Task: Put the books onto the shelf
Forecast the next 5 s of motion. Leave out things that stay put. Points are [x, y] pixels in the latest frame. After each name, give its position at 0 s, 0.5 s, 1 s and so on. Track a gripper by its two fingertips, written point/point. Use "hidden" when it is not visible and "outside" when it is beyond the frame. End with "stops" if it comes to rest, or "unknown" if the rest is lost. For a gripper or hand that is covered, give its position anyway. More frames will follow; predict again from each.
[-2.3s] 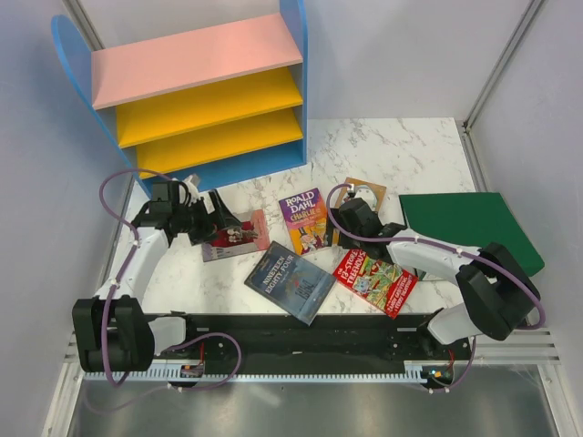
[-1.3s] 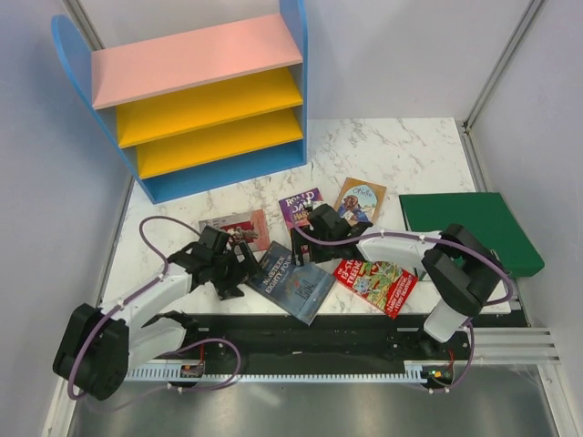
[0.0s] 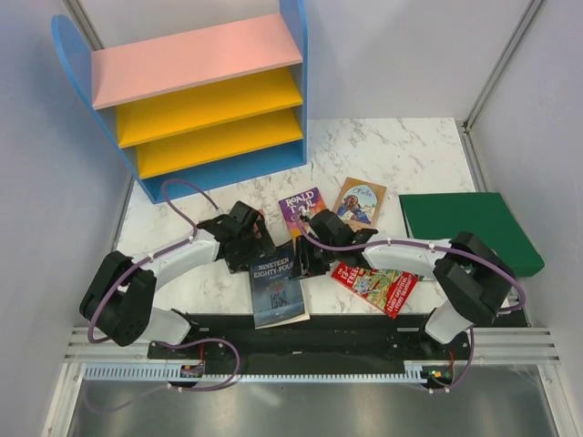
dark blue Nineteen Eighty-Four book: [277, 285] [273, 282] [276, 262] [279, 247] [281, 241] [287, 237] [302, 230] [308, 215] [308, 213] [303, 212] [301, 209]
robot's left gripper: [249, 268]/[275, 254] [248, 262]/[274, 249] [239, 244]/[263, 231] [250, 247]/[271, 238] [266, 233]/[267, 232] [272, 227]/[275, 227] [287, 217]/[289, 216] [295, 197]/[295, 197] [298, 198]/[298, 197] [291, 203]/[291, 201] [291, 195]/[291, 194]
robot's right gripper: [289, 277]/[296, 277] [289, 277]/[290, 277] [292, 260]/[292, 260] [299, 231]/[299, 231] [297, 234]/[297, 234] [299, 235]/[313, 236] [315, 223]/[324, 227] [316, 223]/[322, 228] [314, 219]/[318, 225] [316, 224]/[317, 229] [316, 222]/[317, 230]

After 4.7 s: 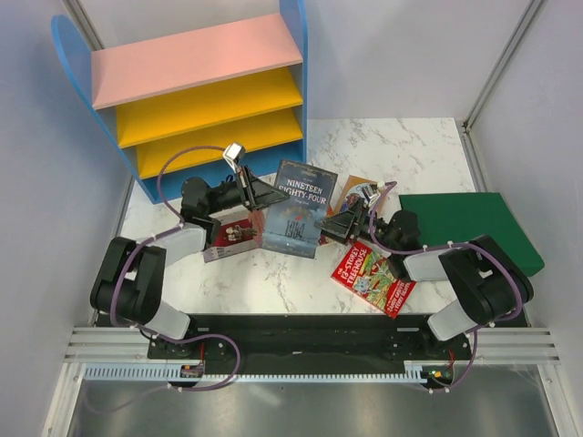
dark blue Nineteen Eighty-Four book: [300, 209] [302, 209] [303, 213] [304, 217] [303, 219] [299, 214] [304, 197] [303, 193] [293, 144] [275, 70] [268, 27]
robot's left gripper: [289, 195]/[289, 194] [294, 197]/[294, 197] [302, 206]/[302, 204] [301, 213]/[301, 212] [295, 208]/[296, 206] [287, 220]/[290, 218] [285, 229]/[287, 228] [284, 233]/[285, 232] [279, 186]/[280, 185] [260, 103]/[262, 101] [255, 60]/[256, 56]
robot's right gripper: [316, 223]/[318, 230] [316, 222]/[316, 232] [317, 219]/[317, 230] [318, 219]/[319, 227] [318, 215]/[319, 216] [312, 207]/[313, 208] [318, 189]/[319, 189] [318, 183]/[322, 186] [334, 188]/[344, 190] [341, 222]/[356, 224] [344, 233]/[360, 236]

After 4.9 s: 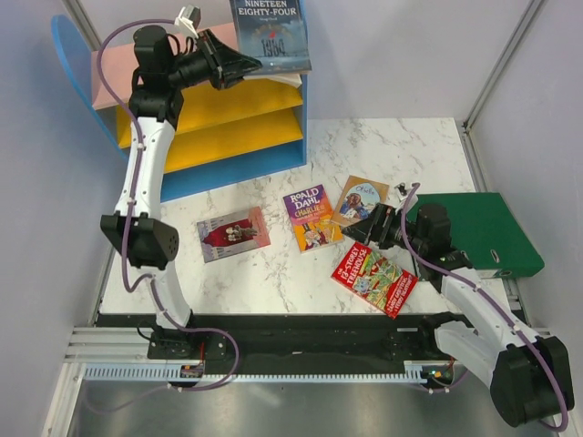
dark blue Nineteen Eighty-Four book: [271, 28] [262, 24] [258, 29] [254, 37] [250, 48] [246, 59] [245, 59] [246, 57] [248, 54] [250, 50] [259, 41]
robot's left gripper: [259, 66]/[260, 63] [253, 57]/[253, 53] [247, 51]/[245, 43] [246, 59]/[241, 34] [242, 69]/[231, 42] [237, 96]/[231, 71] [234, 109]/[234, 91] [236, 113]/[236, 109] [244, 105]/[245, 102] [247, 90]/[247, 88] [270, 80]/[270, 78]
robot's right gripper: [344, 230]/[359, 232] [344, 237]/[360, 240] stops

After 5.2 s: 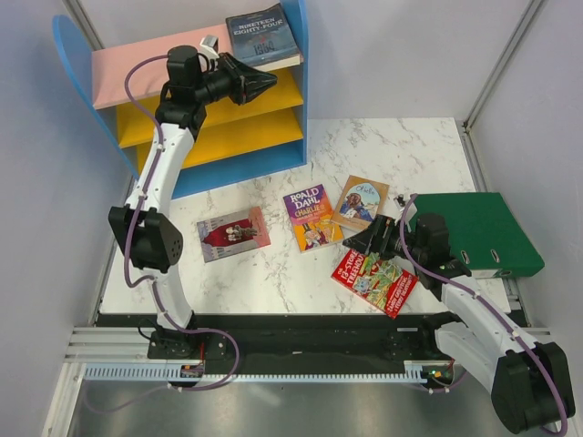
purple and orange Roald Dahl book: [312, 218] [312, 218] [312, 218] [312, 218] [309, 213] [311, 203] [314, 195] [316, 191] [319, 191] [322, 193] [322, 195]
robot's left gripper: [275, 80]/[275, 78] [276, 92]/[280, 79] [282, 237]/[295, 229] [286, 255]/[300, 247] [296, 247]/[310, 238] [283, 247]/[296, 238] [280, 245]/[291, 236] [295, 233]/[302, 229] [310, 234]/[316, 228] [308, 236]/[314, 231] [314, 226]/[319, 221]
robot's right gripper: [344, 241]/[360, 244] [345, 242]/[361, 244] [345, 234]/[366, 240] [336, 232]/[355, 238] [322, 233]/[324, 234] [320, 227]/[321, 227] [318, 214]/[319, 215] [322, 213]/[322, 214] [325, 217]/[325, 217] [326, 218]/[327, 219] [325, 221]/[326, 222]

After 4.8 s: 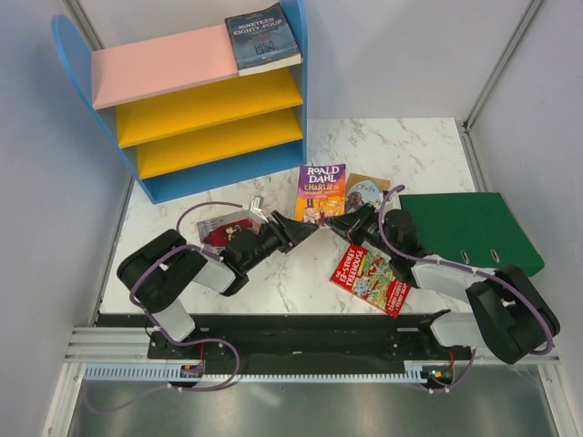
purple and orange Roald Dahl book: [321, 196] [323, 195] [317, 172] [292, 103] [263, 32] [260, 13] [268, 13] [267, 17] [266, 25] [264, 30] [262, 34]
robot's left gripper: [312, 230]/[318, 225] [322, 220]/[322, 220] [309, 216]/[310, 215] [292, 150]/[293, 150] [269, 73]/[271, 72] [270, 46]/[271, 44] [273, 39]/[274, 36] [273, 44]/[274, 41] [274, 48]/[274, 38] [269, 53]/[265, 26] [274, 56]/[264, 22]
robot's right gripper: [325, 221]/[326, 222] [329, 220]/[329, 221] [326, 220]/[331, 229] [346, 215]/[358, 227] [337, 235]/[352, 248] stops

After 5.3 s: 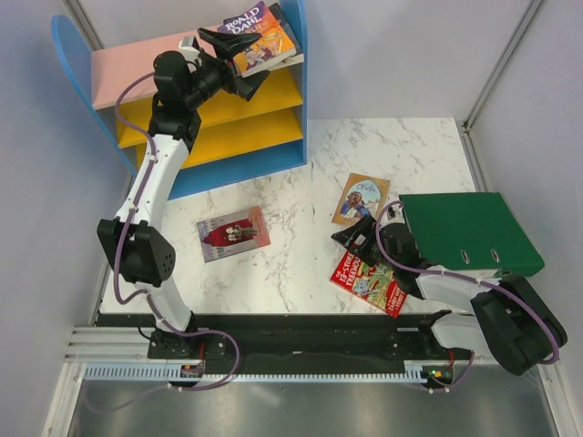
robot's left gripper: [268, 71]/[260, 36] [263, 94]/[259, 62] [242, 97]/[242, 80] [238, 88]/[238, 74] [238, 72]/[238, 67] [240, 63]/[240, 60] [245, 63]/[245, 43] [237, 78]/[238, 46] [237, 115]/[244, 88] [262, 248]/[283, 236] [312, 285]/[338, 282]
robot's right gripper: [333, 236]/[349, 248] [333, 236]/[349, 248] [333, 236]/[349, 248] [333, 236]/[349, 249] [333, 236]/[349, 249] [332, 237]/[348, 249] [332, 237]/[348, 249] [332, 237]/[348, 249] [332, 237]/[349, 249] [346, 218]/[373, 226] [368, 248]/[398, 252]

